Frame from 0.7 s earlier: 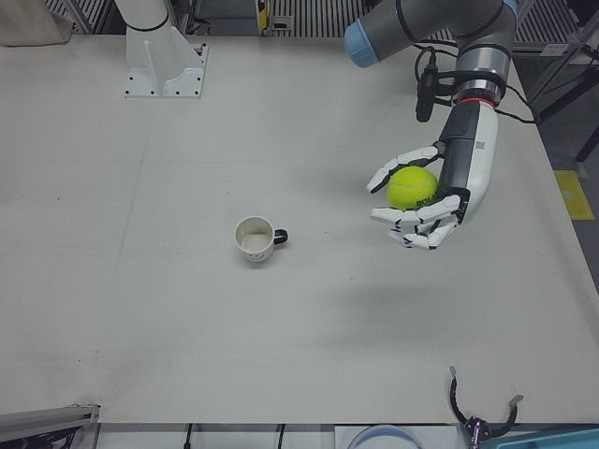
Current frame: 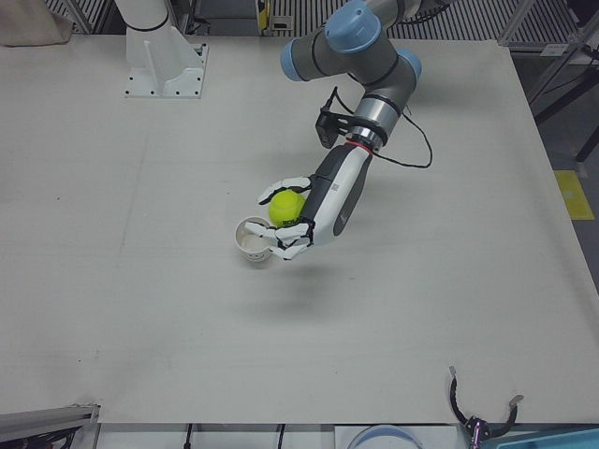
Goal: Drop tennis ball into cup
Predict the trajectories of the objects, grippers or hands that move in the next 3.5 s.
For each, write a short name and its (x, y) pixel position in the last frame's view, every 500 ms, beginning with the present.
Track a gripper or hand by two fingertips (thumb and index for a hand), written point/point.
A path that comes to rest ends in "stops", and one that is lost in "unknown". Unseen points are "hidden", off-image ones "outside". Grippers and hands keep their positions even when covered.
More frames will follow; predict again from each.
yellow tennis ball: (287, 209) (250, 209) (229, 210) (235, 213) (249, 231) hidden hidden (257, 242)
five-fingered robot hand: (259, 202)/(246, 225) (227, 200)/(211, 223) (209, 199)/(193, 230) (215, 202)/(202, 253) (217, 202)/(205, 263) (214, 198)/(202, 267) (260, 198)/(276, 278) (366, 208)/(439, 295)
black claw gripper: (452, 369)/(519, 398) (451, 362)/(518, 384) (450, 357)/(518, 375) stops

